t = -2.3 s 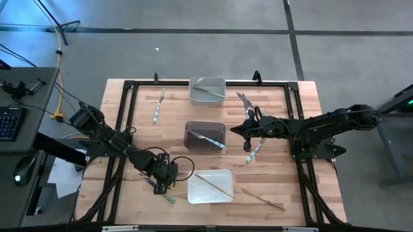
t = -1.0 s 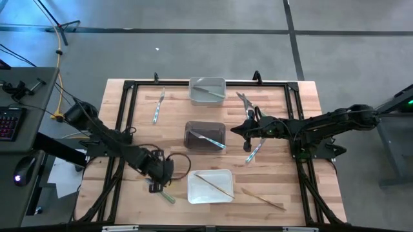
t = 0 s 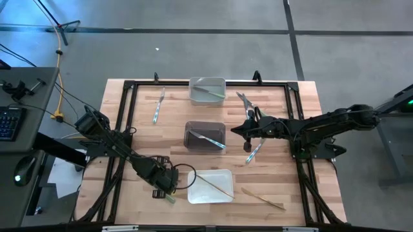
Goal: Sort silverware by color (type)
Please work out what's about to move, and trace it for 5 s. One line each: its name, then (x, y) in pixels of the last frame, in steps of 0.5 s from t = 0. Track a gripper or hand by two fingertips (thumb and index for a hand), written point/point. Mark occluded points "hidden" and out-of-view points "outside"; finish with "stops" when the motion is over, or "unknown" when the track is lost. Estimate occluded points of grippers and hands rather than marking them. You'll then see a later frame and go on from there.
gold knife: (159, 180) (162, 176) (170, 166) (183, 176) (196, 185) (211, 188) stops
robot's left gripper: (166, 177)/(166, 178) (168, 173)/(168, 173) (181, 165)/(181, 165) (201, 174)/(201, 175) (210, 189)/(210, 189) (216, 187)/(216, 187) (213, 184)/(212, 185) (209, 182)/(208, 185) (203, 187)/(203, 187) (192, 169)/(192, 169) (188, 152)/(188, 152)
robot's right gripper: (231, 131)/(231, 131) (231, 131)/(231, 131) (231, 131)/(231, 131) (235, 127)/(235, 127) (237, 129)/(237, 129) (237, 129)/(237, 129) (237, 129)/(237, 129) (237, 129)/(237, 129) (236, 130)/(236, 130) (238, 136)/(238, 136) (248, 130)/(251, 127)

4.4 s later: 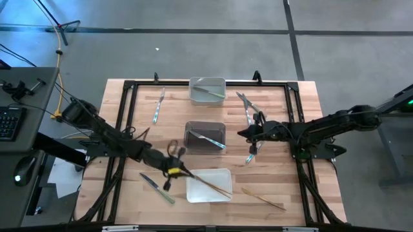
blue patterned knife: (247, 111) (247, 111) (247, 111) (245, 112) (245, 112) (237, 119) (225, 124) (213, 128) (205, 129) (205, 134) (206, 137)
robot's left gripper: (194, 176)/(194, 176) (189, 154)/(189, 154) (189, 150)/(189, 150) stops
robot's right gripper: (237, 134)/(237, 134) (246, 133)/(247, 131) (249, 124)/(254, 121) (250, 123)/(251, 122) (252, 121)/(252, 121) (244, 128)/(245, 127) (223, 137)/(224, 137) (219, 137)/(219, 137) (218, 139)/(219, 139) (220, 143)/(220, 143) (217, 145)/(217, 144)

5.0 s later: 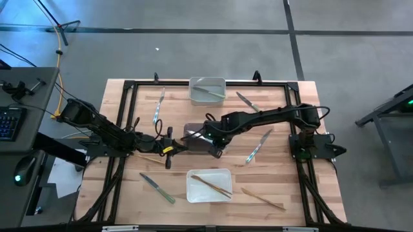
green-handled knife: (157, 188) (157, 188) (157, 188) (157, 188) (157, 188) hidden hidden hidden hidden hidden (207, 94)
robot's left gripper: (188, 149)/(188, 149) (188, 149)/(188, 149) (188, 153)/(188, 153) (176, 176)/(176, 176) (169, 194)/(167, 199) (170, 192)/(168, 196) (165, 185)/(165, 185) (175, 169)/(175, 169) (196, 134)/(196, 134) (210, 105)/(210, 105) (217, 94)/(217, 95)
robot's right gripper: (217, 145)/(217, 144) (216, 143)/(218, 139) (219, 142)/(219, 142) (232, 140)/(232, 140) stops

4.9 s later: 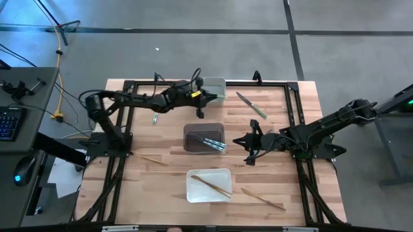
blue patterned knife: (259, 146) (259, 146) (259, 146) (259, 146) (259, 146) hidden hidden (268, 152) (267, 151) (267, 151) hidden
human hand: (180, 231)/(174, 228) (181, 231)/(180, 227) (183, 231)/(187, 226) outside outside outside outside outside outside outside outside
robot's left gripper: (216, 96)/(216, 96) (216, 93)/(216, 93) (213, 91)/(213, 93) (201, 110)/(201, 110) (189, 124)/(189, 124) stops
robot's right gripper: (233, 142)/(233, 142) (233, 142)/(233, 142) (234, 142)/(234, 142) (241, 148)/(241, 145) (248, 163)/(247, 156) (249, 163)/(248, 156) (243, 158)/(243, 157) (247, 154)/(248, 152) (246, 153)/(247, 147) (244, 149)/(244, 149) (238, 137)/(239, 137)

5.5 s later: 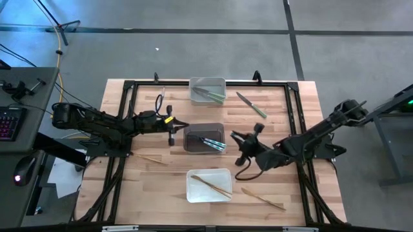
blue patterned knife: (207, 139) (207, 139) (207, 139) (207, 139) (207, 139) (207, 139) (207, 139) (207, 139) (207, 141) (208, 147) (209, 150)
blue patterned knife: (250, 147) (240, 146) (230, 144) (224, 142) (225, 139) (227, 135) (227, 134) (209, 131) (204, 138) (207, 146) (210, 152)
dark plastic container: (204, 139) (204, 139) (204, 139) (204, 139) (204, 139) (204, 139) (204, 139) (204, 139) (204, 141) (204, 146) (205, 149)
blue patterned knife: (205, 142) (205, 142) (205, 142) (205, 142) (205, 142) (205, 142) (205, 142) (205, 142) (205, 144) (207, 150) (209, 153)
robot's left gripper: (189, 125)/(189, 125) (194, 131)/(194, 135) (198, 129)/(198, 138) (205, 128)/(205, 138) (216, 128)/(217, 137) (217, 127)/(218, 135) (218, 133)/(218, 134) (215, 127)/(215, 128) (205, 134)/(205, 135) (209, 138)/(209, 140) (207, 140)/(207, 142)
robot's right gripper: (231, 134)/(231, 134) (214, 143)/(214, 143) (212, 144)/(212, 143) (212, 142)/(212, 142) (211, 135)/(211, 135) (211, 135)/(211, 135) (211, 136)/(211, 135) (212, 129)/(212, 124) (225, 121)/(225, 120) (228, 122)/(228, 121) (228, 122)/(228, 122)

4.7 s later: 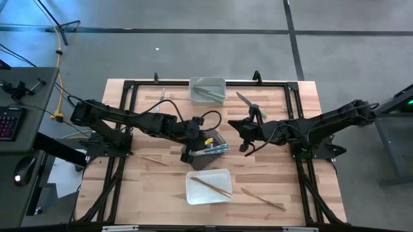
blue patterned knife: (209, 150) (209, 150) (208, 148) (204, 143) (201, 140) (201, 139) (204, 137) stops
blue patterned knife: (209, 150) (210, 153) (208, 150) (202, 142) (199, 139) stops
dark plastic container: (205, 149) (206, 150) (205, 147) (201, 141) (197, 138) (198, 137) (201, 136) stops
blue patterned knife: (208, 152) (210, 154) (208, 152) (203, 147) (200, 143) stops
robot's left gripper: (207, 143)/(206, 145) (208, 146)/(208, 147) (206, 150)/(206, 151) (208, 135)/(208, 136) (204, 136)/(203, 138) (201, 136)/(201, 138) (203, 136)/(202, 139) (197, 136)/(197, 137) (179, 136)/(179, 136) (174, 137)/(174, 138) (172, 139)/(172, 139)
robot's right gripper: (228, 122)/(228, 122) (228, 122)/(228, 122) (229, 123)/(229, 123) (229, 123)/(229, 123) (230, 120)/(230, 120) (230, 120)/(230, 120) (230, 121)/(230, 121) (232, 123)/(232, 123) (226, 131)/(226, 131) (223, 133)/(223, 133) (223, 133)/(223, 133)

